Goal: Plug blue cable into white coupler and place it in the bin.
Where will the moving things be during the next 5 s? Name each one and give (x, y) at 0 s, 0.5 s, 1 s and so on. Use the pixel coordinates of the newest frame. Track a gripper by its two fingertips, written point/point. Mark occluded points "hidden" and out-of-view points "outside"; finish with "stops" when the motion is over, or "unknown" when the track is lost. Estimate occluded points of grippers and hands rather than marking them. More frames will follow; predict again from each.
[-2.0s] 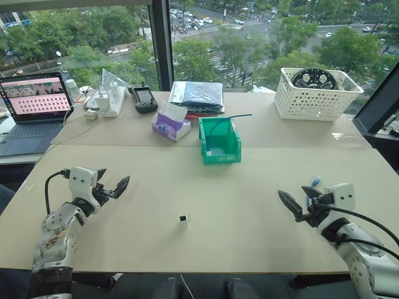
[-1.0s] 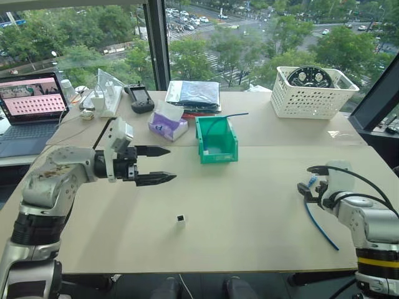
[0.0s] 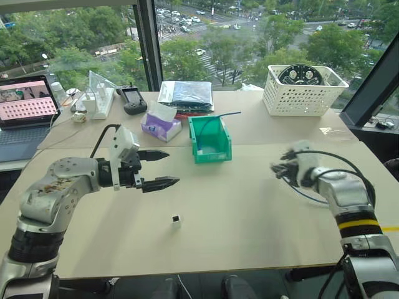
blue network cable: (298, 190) (265, 186) (266, 203) (266, 203) (269, 203) (269, 203) (269, 203) (270, 201) (273, 191) (270, 177) (268, 179)
small white coupler: (176, 221) (182, 220) stops
left gripper: (170, 155)/(180, 179) (166, 157)/(176, 181) (167, 160)/(176, 185) (179, 160)/(187, 185) (199, 157)/(208, 182) (226, 199)/(231, 226) (234, 207)/(244, 232) (238, 208)/(244, 222) (249, 205)/(251, 208) (250, 192)/(253, 195) (250, 193)/(252, 196)
right gripper: (272, 167)/(276, 165) (232, 200)/(233, 196) (236, 221)/(233, 208) (243, 224)/(238, 196) (247, 218)/(246, 192) (285, 213)/(295, 189) (286, 208)/(299, 186) (280, 210)/(294, 188) (265, 208)/(278, 192) (262, 186)/(268, 184) (255, 183)/(261, 181)

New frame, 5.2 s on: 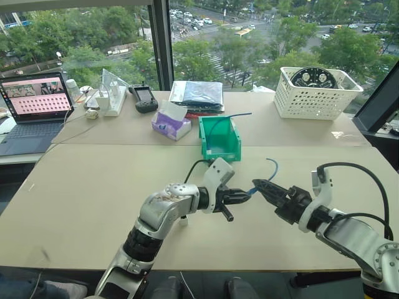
blue network cable: (267, 179) (270, 175) (269, 177) (269, 177) (267, 172) (261, 156) (253, 142) (250, 145) (254, 152) (258, 153) (260, 152)
left gripper: (249, 194)/(251, 197) (249, 192)/(252, 195) (249, 193)/(252, 196) (250, 194)/(252, 197) (246, 187)/(255, 195) (198, 164)/(216, 176) (144, 165)/(168, 175) (141, 199)/(166, 209) (170, 211)/(193, 223) (181, 209)/(201, 219) (183, 210)/(195, 217)
right gripper: (252, 181)/(258, 180) (255, 185)/(258, 183) (251, 183)/(256, 181) (249, 182)/(253, 181) (250, 180)/(252, 179) (245, 165)/(247, 162) (239, 154)/(241, 152) (237, 160)/(239, 157) (241, 168)/(244, 165) (245, 169)/(247, 167) (246, 168)/(248, 165)

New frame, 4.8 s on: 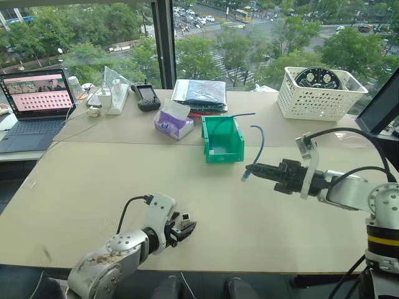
blue network cable: (259, 152) (261, 151) (272, 151) (287, 152) (293, 149) (282, 144) (269, 143) (265, 149) (263, 152) (266, 152) (267, 151)
small white coupler: (186, 219) (185, 208) (196, 211) (203, 206) (205, 205) stops
left gripper: (180, 214)/(196, 222) (186, 206)/(193, 211) (199, 208)/(202, 216) (208, 204)/(207, 213) (206, 198)/(202, 220) (187, 203)/(192, 225) (171, 211)/(188, 228) (183, 200)/(198, 221) (195, 196)/(206, 219) (203, 200)/(210, 215) (208, 204)/(213, 211)
right gripper: (245, 168)/(247, 165) (246, 168)/(249, 165) (254, 167)/(256, 164) (267, 167)/(269, 164) (270, 163)/(272, 161) (261, 161)/(263, 158) (250, 160)/(253, 158) (248, 164)/(250, 162) (246, 167)/(249, 164) (249, 166)/(251, 163) (251, 165)/(253, 163)

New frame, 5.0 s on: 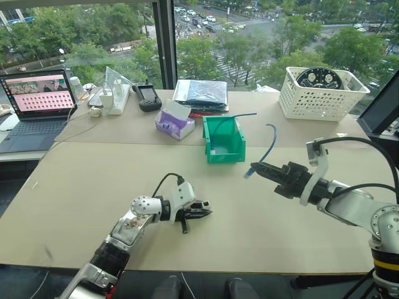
blue network cable: (267, 151) (262, 147) (255, 144) (259, 143) (259, 143) (249, 141) (241, 141) (247, 141) (250, 138) (251, 138) (253, 143)
small white coupler: (206, 206) (160, 191) (144, 195) (152, 194) (148, 194) (150, 195) (152, 193) (154, 193) (156, 196) (159, 202) (204, 191)
left gripper: (208, 204)/(213, 211) (164, 189)/(168, 196) (151, 192)/(153, 200) (156, 191)/(157, 200) (141, 187)/(144, 208) (132, 228)/(146, 245) (131, 224)/(155, 227) (139, 204)/(164, 205) (150, 197)/(168, 200) (160, 201)/(168, 207) (206, 190)/(210, 198)
right gripper: (251, 165)/(253, 163) (245, 161)/(248, 159) (239, 159)/(242, 156) (243, 158)/(245, 155) (243, 157)/(245, 155) (233, 156)/(236, 153) (226, 156)/(229, 154) (231, 155)/(234, 153) (232, 155)/(235, 152) (233, 155)/(236, 152) (234, 159)/(237, 157)

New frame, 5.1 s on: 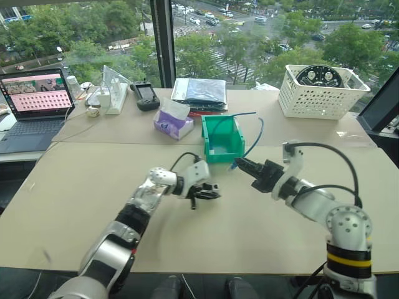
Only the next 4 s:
blue network cable: (254, 145) (258, 160) (254, 163) (255, 168) (256, 161) (255, 160) (266, 158) (265, 135) (244, 106)
small white coupler: (215, 188) (226, 189) (228, 190) (230, 191) (233, 190) (236, 190) (243, 185) (243, 156) (229, 126)
left gripper: (218, 188)/(221, 196) (225, 188)/(229, 198) (227, 189)/(231, 199) (228, 190)/(232, 199) (231, 190)/(235, 199) (234, 189)/(238, 198) (228, 185)/(234, 196) (206, 173)/(217, 185) (190, 161)/(204, 174)
right gripper: (234, 160)/(237, 158) (239, 175)/(242, 173) (235, 178)/(238, 175) (236, 183)/(239, 180) (237, 184)/(240, 180) (236, 184)/(239, 180) (247, 178)/(249, 173) (250, 145)/(253, 142) (235, 113)/(238, 110)

